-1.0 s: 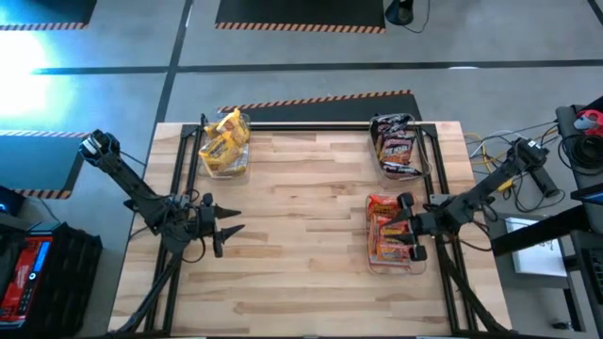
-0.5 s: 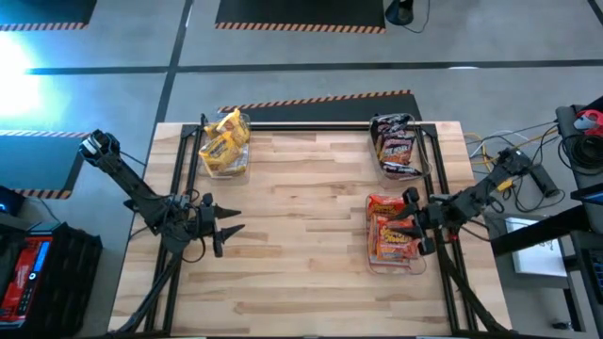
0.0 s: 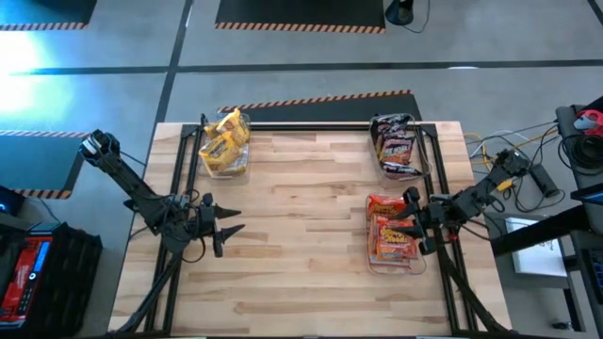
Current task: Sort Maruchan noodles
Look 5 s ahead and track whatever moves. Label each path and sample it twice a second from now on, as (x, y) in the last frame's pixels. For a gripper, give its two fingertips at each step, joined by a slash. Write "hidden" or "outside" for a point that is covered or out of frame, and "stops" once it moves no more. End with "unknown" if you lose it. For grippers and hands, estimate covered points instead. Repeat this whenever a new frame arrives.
robot's left gripper: (242, 213)/(245, 224) (242, 213)/(245, 224) (234, 205)/(235, 215) (227, 195)/(227, 204) stops

